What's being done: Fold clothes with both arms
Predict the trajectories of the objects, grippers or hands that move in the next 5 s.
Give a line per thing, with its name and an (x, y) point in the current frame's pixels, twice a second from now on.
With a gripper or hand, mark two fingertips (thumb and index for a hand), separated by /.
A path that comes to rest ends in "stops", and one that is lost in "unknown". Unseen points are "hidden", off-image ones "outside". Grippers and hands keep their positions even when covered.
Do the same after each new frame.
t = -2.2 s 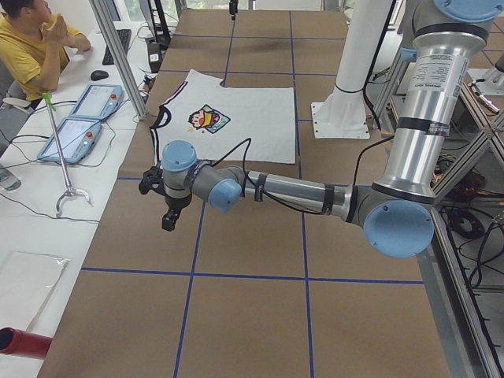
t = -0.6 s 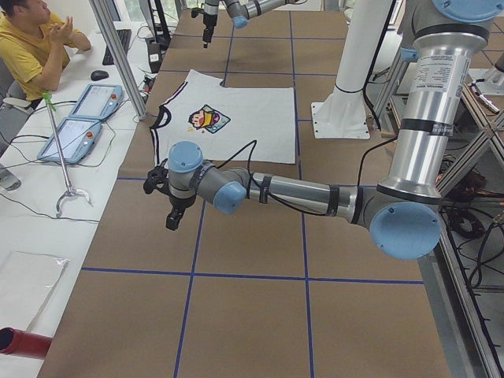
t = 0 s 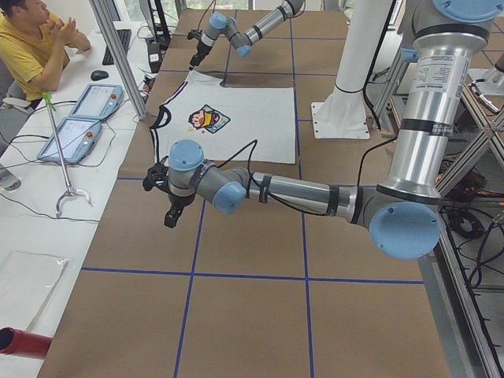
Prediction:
human hand on the left: (57, 26)/(71, 18) (56, 26)/(69, 18) (60, 27)/(74, 21) (65, 27)/(79, 24) (63, 27)/(78, 23) (57, 25)/(72, 20) (52, 24)/(68, 18) stops
robot's left gripper: (173, 224)/(186, 203) (173, 224)/(186, 202) (173, 223)/(186, 202) (173, 223)/(186, 201) (174, 223)/(187, 201) (174, 223)/(187, 201) (174, 221)/(186, 199) (173, 207)/(181, 186) (171, 196)/(175, 177) (169, 187)/(168, 173) (163, 185)/(162, 174)
robot's right gripper: (191, 70)/(197, 66) (189, 72)/(194, 68) (189, 73)/(193, 70) (190, 72)/(190, 72) (187, 83)/(187, 83) (185, 92)/(185, 92) (182, 97)/(184, 95) (183, 92)/(191, 86) (200, 81)/(206, 76) (209, 75)/(215, 70) (212, 73)/(217, 68)

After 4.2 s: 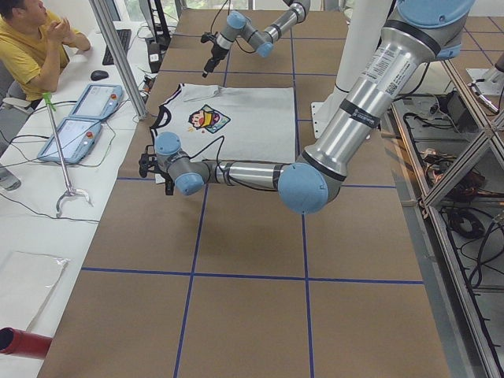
robot's left gripper: (171, 193)/(173, 176) (166, 186)/(166, 173) (162, 186)/(162, 176) (161, 183)/(161, 175) (159, 185)/(159, 177) (159, 183)/(158, 178) (158, 183)/(158, 180) (158, 179)/(158, 179) (158, 160)/(158, 160) (168, 140)/(168, 140) (172, 133)/(172, 133)

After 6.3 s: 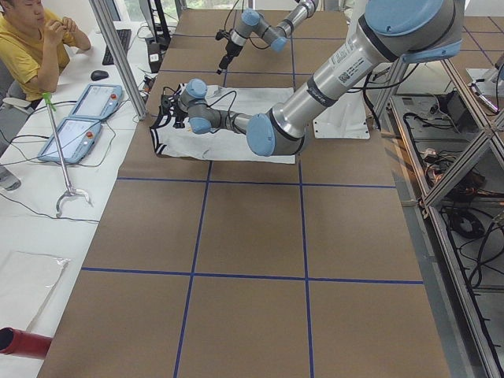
robot's left gripper: (181, 125)/(180, 111) (205, 119)/(204, 105) (215, 117)/(214, 102) (217, 118)/(216, 103) (217, 119)/(216, 104) (217, 121)/(216, 107) (217, 123)/(216, 108) (217, 123)/(216, 108) (239, 129)/(235, 115) (279, 149)/(272, 138) (295, 161)/(289, 153)
robot's right gripper: (229, 76)/(235, 71) (262, 83)/(269, 79) (275, 86)/(285, 82) (286, 89)/(295, 85) (289, 90)/(296, 86) (289, 91)/(296, 87) (290, 91)/(294, 89) stops

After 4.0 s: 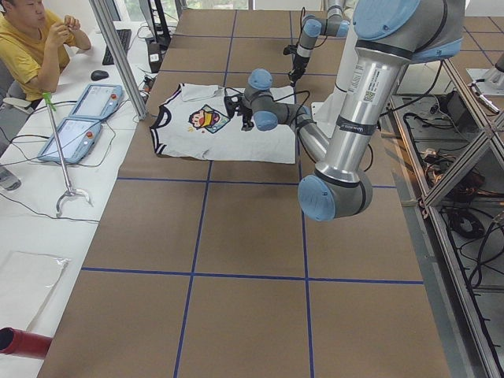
white t-shirt with cartoon print: (225, 124) (225, 124) (225, 124) (225, 124) (225, 124) (227, 123) (229, 120) (232, 118) (235, 116) (240, 115) (245, 113)
human hand on the left: (55, 24)/(67, 24) (55, 25)/(67, 25) (55, 25)/(67, 25) (55, 25)/(67, 26) (55, 26)/(67, 27) (55, 26)/(67, 26) (55, 25)/(67, 25) (54, 24)/(66, 23) (53, 23)/(64, 22) (50, 20)/(60, 20) (47, 18)/(56, 18)
human hand on the right: (63, 22)/(68, 17) (63, 22)/(68, 17) (63, 23)/(68, 17) (63, 23)/(68, 17) (62, 23)/(68, 18) (62, 23)/(67, 19) (61, 23)/(67, 18) (61, 22)/(66, 18) (59, 21)/(64, 17) (55, 19)/(61, 15) (51, 17)/(58, 13)
robot's left gripper: (242, 130)/(238, 116) (280, 151)/(274, 140) (296, 161)/(289, 153) (297, 163)/(291, 157) (297, 165)/(292, 158) (297, 164)/(292, 159) (294, 159)/(294, 159) (296, 147)/(296, 147) (311, 132)/(311, 132) (319, 119)/(319, 119) (304, 114)/(304, 114)
robot's right gripper: (292, 87)/(292, 87) (292, 87)/(292, 87) (292, 87)/(292, 87) (290, 87)/(290, 87) (290, 86)/(290, 86) (290, 86)/(290, 86) (289, 86)/(290, 86) (292, 82)/(292, 82) (307, 75)/(307, 75) (312, 66)/(312, 66) (298, 59)/(298, 59)

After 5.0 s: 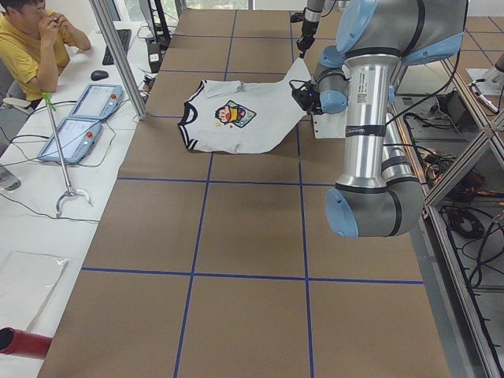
white t-shirt with cartoon print: (245, 113) (234, 114) (226, 115) (222, 115) (220, 114) stops
human hand on the right: (51, 17)/(58, 13) (54, 20)/(60, 15) (54, 20)/(59, 16) (53, 20)/(59, 16) (55, 21)/(61, 16) (61, 22)/(67, 18) (61, 22)/(67, 18) (61, 23)/(67, 18) (60, 23)/(66, 19) stops
robot's left gripper: (303, 114)/(303, 114) (257, 122)/(257, 122) (217, 137)/(216, 137) (201, 141)/(201, 141) (193, 145)/(193, 144) (190, 143)/(190, 143) (188, 145)/(188, 145) (184, 151)/(183, 147) stops
robot's right gripper: (297, 59)/(297, 59) (263, 64)/(263, 64) (233, 65)/(233, 65) (214, 71)/(214, 71) (205, 73)/(205, 73) (201, 72)/(201, 72) (199, 74)/(199, 74) (194, 71)/(199, 70) (216, 73)/(222, 71) (238, 81)/(245, 78) (244, 85)/(251, 82)

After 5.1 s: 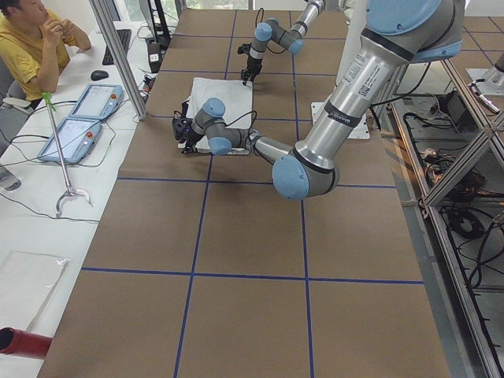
white t-shirt with cartoon print: (217, 116) (222, 115) (226, 115) (234, 113) (246, 111) (257, 109) (268, 108) (271, 108) (268, 109) (262, 112) (248, 116)
robot's left gripper: (183, 153)/(181, 144) (183, 154)/(181, 144) (185, 150)/(183, 141) (201, 136)/(198, 127) (222, 130)/(219, 120) (249, 136)/(244, 126) (261, 143)/(255, 134) (264, 145)/(260, 139) (259, 145)/(259, 145) (228, 137)/(228, 137) (190, 133)/(190, 133)
robot's right gripper: (244, 85)/(251, 82) (246, 86)/(250, 84) (252, 82)/(252, 82) (289, 80)/(289, 80) (322, 82)/(324, 80) (316, 84)/(325, 74) (283, 81)/(294, 74) (274, 79)/(287, 74) stops

